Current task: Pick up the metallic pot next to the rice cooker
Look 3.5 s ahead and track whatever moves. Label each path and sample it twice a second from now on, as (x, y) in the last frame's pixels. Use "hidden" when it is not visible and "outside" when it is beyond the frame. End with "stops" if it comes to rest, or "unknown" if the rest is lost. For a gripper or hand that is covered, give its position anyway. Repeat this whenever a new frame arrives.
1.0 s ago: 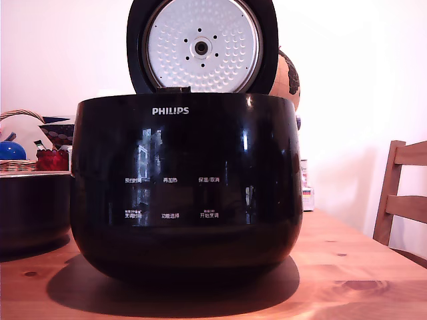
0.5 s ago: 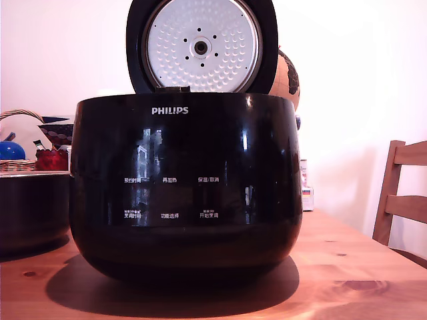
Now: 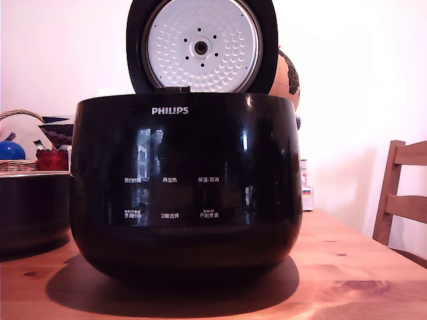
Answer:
dark metallic pot: (32, 212) (32, 212) (32, 212) (32, 212) (30, 211) (23, 205) (21, 184) (22, 113)

